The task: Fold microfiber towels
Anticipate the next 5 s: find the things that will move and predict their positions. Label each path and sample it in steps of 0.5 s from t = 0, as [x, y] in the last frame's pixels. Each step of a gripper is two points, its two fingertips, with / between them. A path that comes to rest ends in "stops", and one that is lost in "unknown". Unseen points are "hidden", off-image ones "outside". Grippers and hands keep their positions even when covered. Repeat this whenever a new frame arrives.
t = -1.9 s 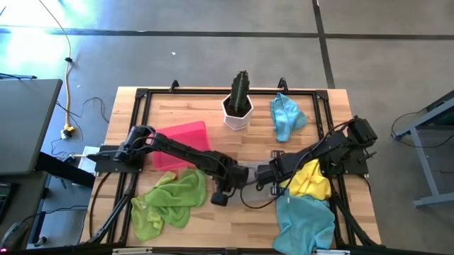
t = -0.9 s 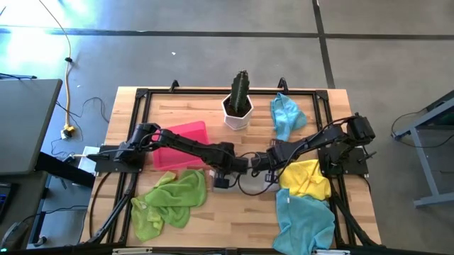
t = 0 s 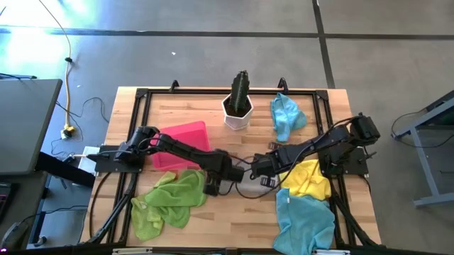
robot's left gripper: [217, 172]/[215, 178] [220, 179]/[219, 185] [215, 181]/[214, 187] [221, 175]/[220, 181] [223, 175]/[222, 180] [219, 182]/[218, 187] [221, 186]/[220, 191] [223, 186]/[223, 192] [224, 183]/[223, 189] [217, 188]/[216, 194] [214, 190]/[214, 196]
robot's right gripper: [264, 169]/[266, 163] [263, 171]/[264, 166] [260, 160]/[262, 155] [275, 162]/[277, 157] [269, 177]/[271, 173] [271, 177]/[276, 173] [268, 177]/[273, 172] [269, 176]/[271, 173] [266, 170]/[266, 170] [270, 169]/[270, 169] [274, 161]/[274, 161]

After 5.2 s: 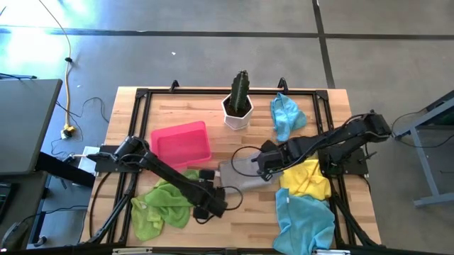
gray towel: [248, 174] [240, 175] [228, 176] [227, 176] [226, 176] stops
robot's left gripper: [207, 189]/[206, 195] [199, 188]/[198, 193] [192, 186]/[191, 192] [187, 185]/[186, 190] [187, 185]/[186, 190] [187, 185]/[186, 190] [189, 183]/[188, 188] [195, 185]/[195, 190] [202, 173]/[201, 179] [208, 182]/[209, 188] [220, 169]/[222, 174]
robot's right gripper: [269, 163]/[269, 163] [246, 168]/[246, 168] [233, 168]/[233, 167] [222, 170]/[222, 170] [218, 176]/[220, 171] [236, 171]/[238, 166] [225, 189]/[226, 183] [241, 174]/[242, 168] [234, 171]/[233, 165] [232, 179]/[231, 173] [240, 180]/[241, 176]

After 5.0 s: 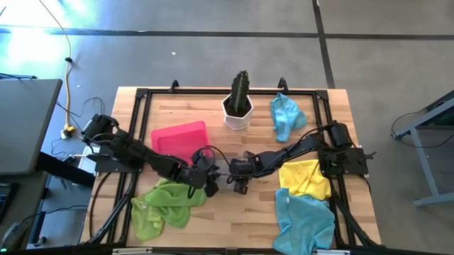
gray towel: [223, 174] [232, 171] [240, 169] [245, 168] [246, 170] [248, 172] [251, 174] [254, 176] stops
robot's left gripper: [220, 169]/[222, 174] [220, 165]/[224, 171] [225, 165]/[230, 170] [227, 168]/[232, 175] [237, 172]/[241, 179] [237, 175]/[241, 182] [237, 174]/[242, 181] [240, 170]/[245, 179] [237, 162]/[243, 169] [239, 171]/[242, 181] [231, 178]/[233, 188]
robot's right gripper: [240, 180]/[241, 176] [251, 176]/[253, 171] [247, 177]/[249, 171] [257, 170]/[259, 165] [256, 168]/[258, 163] [253, 172]/[255, 168] [262, 181]/[264, 176] [266, 181]/[268, 176] stops

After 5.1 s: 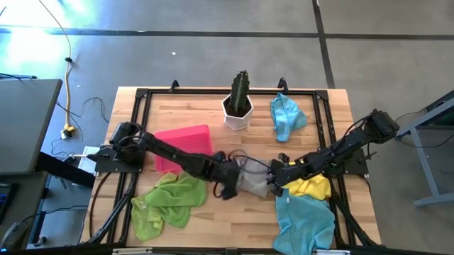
gray towel: [255, 176] [254, 176] [253, 176] [254, 177] [255, 178] [254, 178] [231, 163] [209, 148] [194, 141] [189, 147] [186, 151]
robot's left gripper: [232, 172]/[235, 182] [231, 159]/[236, 167] [235, 156]/[242, 164] [239, 163]/[247, 171] [245, 171]/[250, 179] [249, 176]/[249, 177] [233, 166]/[233, 167] [202, 135]/[203, 135] [191, 136]/[191, 136] [182, 146]/[182, 146] [176, 144]/[180, 148]

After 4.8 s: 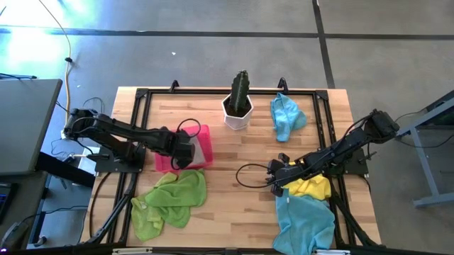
darker green towel: [179, 197] [179, 197] [179, 197] [179, 197] [179, 197] [180, 196] [194, 198] [208, 200] [219, 200] [224, 190] [228, 181]
robot's left gripper: [178, 147]/[179, 148] [180, 145]/[185, 152] [198, 176]/[200, 185] [198, 193]/[198, 202] [202, 200]/[202, 209] [204, 201]/[204, 202] [209, 201]/[209, 201] [220, 193]/[220, 194] [228, 181]/[228, 181] [233, 169]/[233, 169] [231, 157]/[231, 157]
robot's right gripper: [266, 179]/[267, 174] [266, 179]/[267, 174] [266, 179]/[267, 174] [265, 180]/[266, 175] [260, 181]/[262, 177] [252, 180]/[253, 175] [248, 181]/[249, 175] [246, 180]/[246, 174] [244, 188]/[244, 181] [243, 193]/[243, 187] [246, 199]/[245, 194]

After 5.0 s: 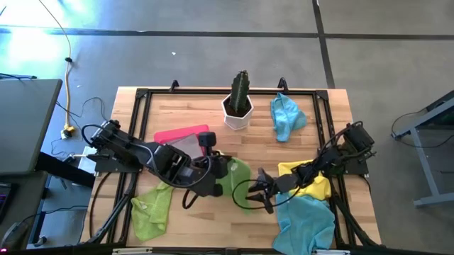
darker green towel: [228, 181] [228, 176] [228, 169] [227, 173] [225, 182] [223, 187] [224, 188] [224, 189] [224, 190] [224, 189] [226, 183]
robot's left gripper: [231, 157]/[231, 157] [230, 148]/[230, 148] [231, 141]/[231, 141] [226, 154]/[226, 154] [209, 173]/[210, 178] [206, 187]/[208, 196] [213, 189]/[213, 197] [209, 189]/[208, 196] [205, 197]/[204, 203] [203, 193]/[203, 193] [199, 184]/[199, 184]
robot's right gripper: [246, 199]/[245, 194] [248, 201]/[248, 196] [250, 196]/[251, 192] [250, 192]/[250, 192] [252, 198]/[252, 198] [253, 202]/[253, 202] [257, 206]/[257, 206] [258, 204]/[258, 204] [258, 202]/[258, 202] [254, 200]/[254, 200] [260, 186]/[260, 186]

